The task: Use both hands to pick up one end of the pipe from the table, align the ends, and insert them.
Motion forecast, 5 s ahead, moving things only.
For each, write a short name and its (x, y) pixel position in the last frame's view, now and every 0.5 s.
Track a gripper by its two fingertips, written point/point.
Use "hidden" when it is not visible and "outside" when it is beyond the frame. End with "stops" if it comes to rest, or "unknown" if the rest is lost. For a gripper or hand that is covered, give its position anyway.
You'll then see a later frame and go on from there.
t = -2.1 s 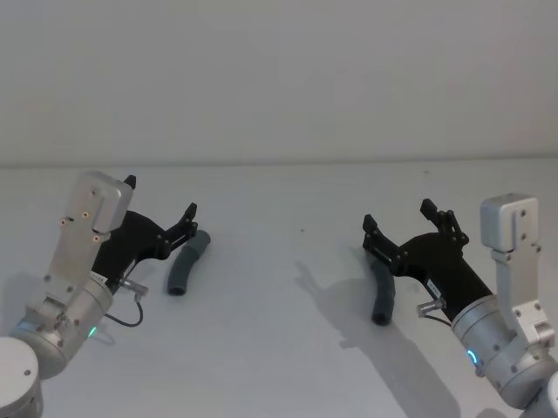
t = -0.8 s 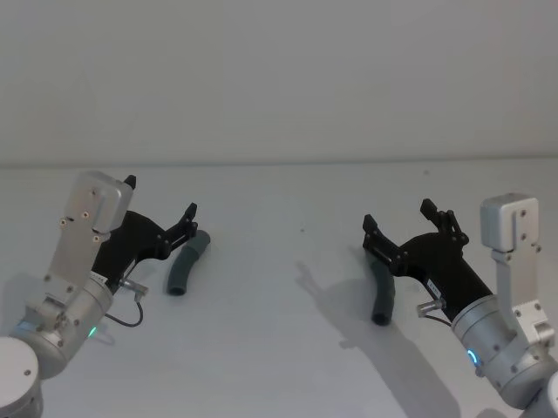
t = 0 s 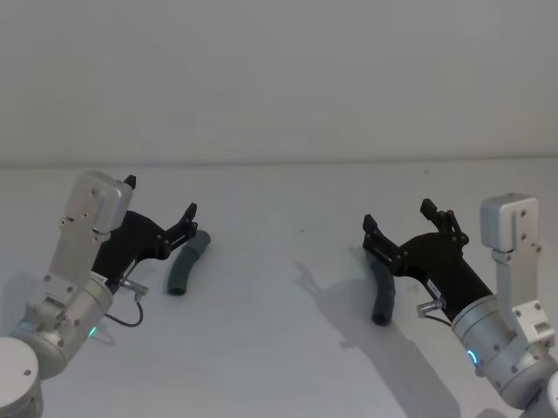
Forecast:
robot's left gripper: (135, 179)/(192, 207) (135, 179)/(192, 207) (135, 178)/(192, 207) (135, 178)/(192, 206) (133, 165)/(188, 191) (131, 171)/(183, 194) (142, 185)/(190, 208) (147, 202)/(194, 228) (151, 216)/(198, 239) (158, 228)/(204, 249) (162, 237)/(207, 258)

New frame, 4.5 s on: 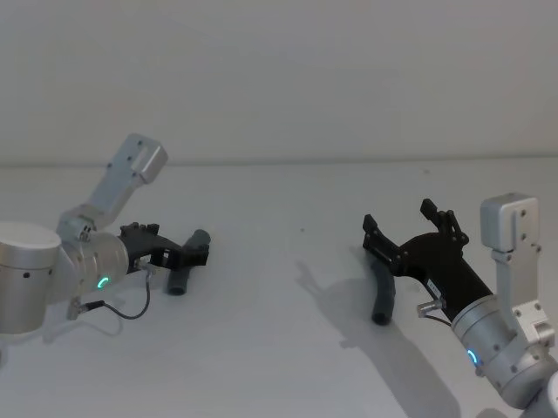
robot's left gripper: (158, 228)/(204, 249) (162, 237)/(207, 258) (163, 236)/(208, 259) (164, 235)/(208, 258) (174, 240)/(199, 253) (179, 243)/(193, 250) stops
robot's right gripper: (367, 219)/(423, 202) (367, 219)/(423, 202) (367, 219)/(423, 202) (367, 219)/(423, 202) (367, 219)/(423, 202) (367, 219)/(423, 202) (367, 219)/(423, 202) (368, 220)/(423, 206) (359, 228)/(415, 218) (352, 237)/(407, 228) (352, 246)/(406, 236)

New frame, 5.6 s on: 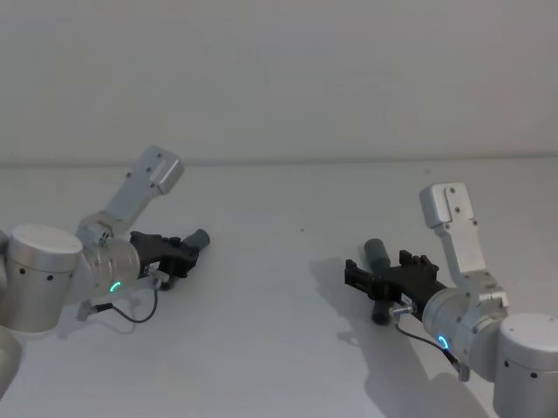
robot's right gripper: (348, 264)/(400, 253) (350, 270)/(401, 259) (349, 272)/(400, 260) (348, 274)/(399, 262) (349, 276)/(399, 263) (351, 272)/(401, 259) (352, 271)/(401, 258) (362, 268)/(390, 260) (375, 265)/(380, 264) (377, 265)/(379, 265) (370, 266)/(384, 263)

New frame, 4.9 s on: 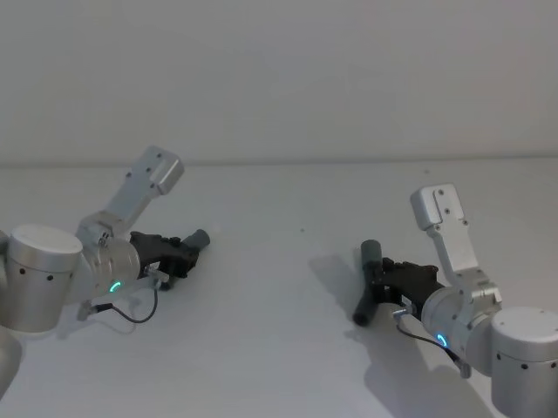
robot's right gripper: (372, 266)/(382, 263) (360, 269)/(392, 260) (351, 271)/(402, 258) (348, 277)/(398, 263) (343, 284)/(390, 269) (352, 281)/(379, 273) (359, 281)/(371, 277) stops

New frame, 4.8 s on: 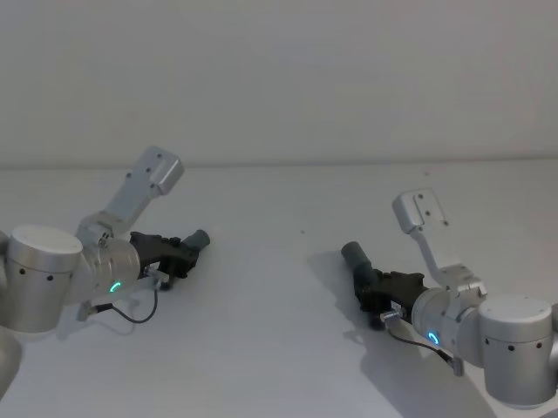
dark pipe with white connector: (186, 253) (186, 253) (187, 250) (204, 235) (220, 209) (227, 191) (232, 178) (243, 166) (258, 173) (274, 185) (280, 193)
dark curved pipe: (366, 282) (366, 282) (366, 282) (366, 282) (366, 282) (370, 279) (378, 264) (393, 245) (411, 233) (428, 222) (425, 212)
robot's left gripper: (179, 243)/(193, 250) (179, 243)/(193, 250) (179, 242)/(193, 250) (198, 227)/(211, 235) (220, 197)/(231, 208) (230, 178)/(239, 192) (236, 166)/(243, 183) (247, 150)/(254, 169) (267, 160)/(272, 180) (277, 175)/(281, 194) (283, 183)/(286, 203)
robot's right gripper: (359, 282)/(371, 278) (359, 282)/(371, 278) (359, 282)/(371, 278) (359, 282)/(371, 278) (359, 282)/(371, 278) (360, 279)/(372, 273) (364, 263)/(375, 253) (383, 246)/(393, 233) (399, 234)/(406, 219) (422, 224)/(427, 209) (419, 216)/(423, 200)

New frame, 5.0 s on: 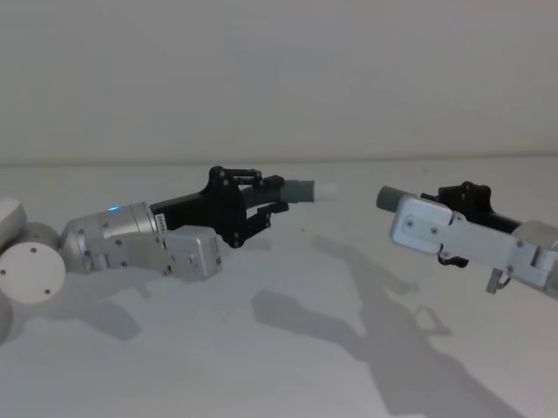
dark curved pipe: (425, 212) (405, 213) (394, 216) (386, 216) (382, 215) (385, 212) (387, 208) (387, 206) stops
robot's right gripper: (419, 216)/(423, 200) (399, 219)/(403, 202) (388, 221)/(392, 204) (379, 223)/(382, 205) (375, 223)/(378, 206) (379, 216)/(383, 199) (383, 208)/(387, 191) (380, 213)/(384, 196) (378, 212)/(382, 195) stops

